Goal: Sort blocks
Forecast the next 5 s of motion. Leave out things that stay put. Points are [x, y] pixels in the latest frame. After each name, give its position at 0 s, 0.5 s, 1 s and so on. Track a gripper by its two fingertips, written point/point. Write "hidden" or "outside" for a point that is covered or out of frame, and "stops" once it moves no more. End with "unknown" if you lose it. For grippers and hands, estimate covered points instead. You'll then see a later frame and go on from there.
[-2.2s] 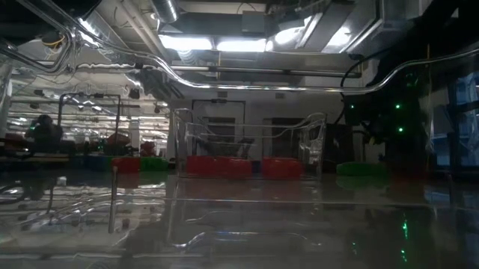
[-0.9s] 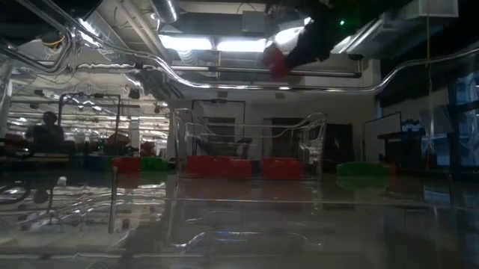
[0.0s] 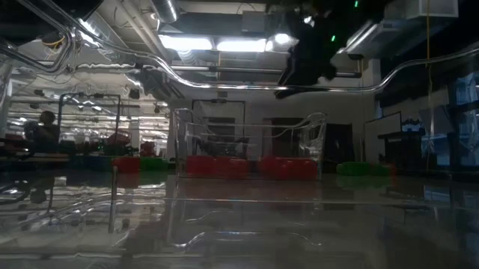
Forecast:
green block: [362, 169] [362, 169] [362, 169] [362, 169] [362, 169] [362, 169] [362, 169] [362, 169] [362, 169] [347, 169] [344, 169]
robot's right gripper: [280, 89]/[277, 84] [356, 112]/[356, 100] [388, 147]/[390, 134] [390, 161]/[391, 148] [369, 169]/[369, 157] [358, 158]/[359, 149] [372, 148]/[380, 137] [385, 158]/[386, 145] [376, 162]/[378, 151] [354, 151]/[355, 140] [371, 149]/[375, 141]

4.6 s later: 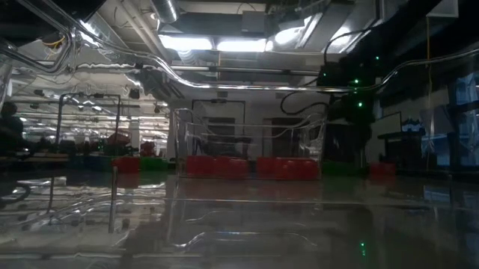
robot's right gripper: [358, 145]/[359, 135] [373, 151]/[377, 143] [369, 162]/[371, 153] [371, 170]/[372, 163] [369, 168]/[365, 162] [385, 158]/[380, 149] [386, 165]/[379, 158] [386, 171]/[375, 166] [384, 163]/[373, 158] [393, 159]/[383, 153] [394, 167]/[381, 163]

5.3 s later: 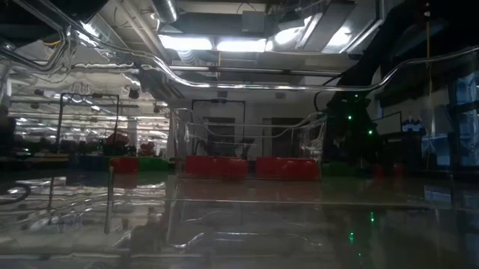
red block: [388, 170] [388, 170] [362, 134] [315, 93] [271, 88] [260, 128] [259, 164] stops
robot's right gripper: [389, 170]/[377, 166] [391, 168]/[382, 165] [370, 140]/[362, 135] [309, 89]/[305, 84] [263, 86]/[258, 80] [261, 91]/[254, 81] [361, 3]/[331, 30] outside outside outside outside

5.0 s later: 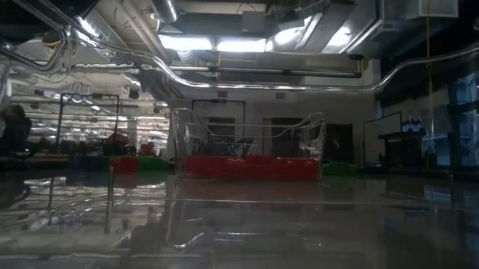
red block: hidden hidden hidden hidden hidden [278, 89] [257, 156] [251, 162] stops
robot's right gripper: outside outside outside outside [320, 56]/[314, 53] [268, 71]/[268, 69] [273, 75]/[269, 77] [383, 47]/[357, 61] outside outside outside

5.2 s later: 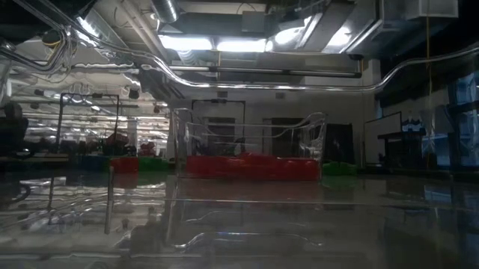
red block: hidden hidden hidden hidden hidden hidden hidden [430, 79] [336, 74] [272, 84] [266, 140]
robot's right gripper: outside outside outside outside outside outside outside outside [331, 78]/[323, 75] [260, 84]/[260, 81] [277, 86]/[273, 88]

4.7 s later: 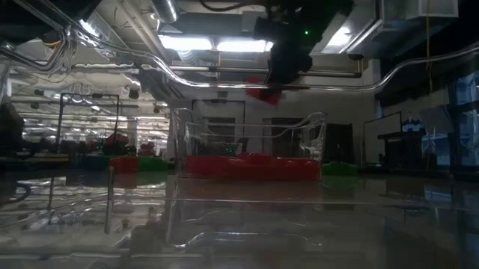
red block: [263, 91] [268, 164] stops
robot's right gripper: [262, 94]/[261, 91] [302, 64]/[291, 71] outside/[432, 50] outside outside outside outside outside outside outside outside

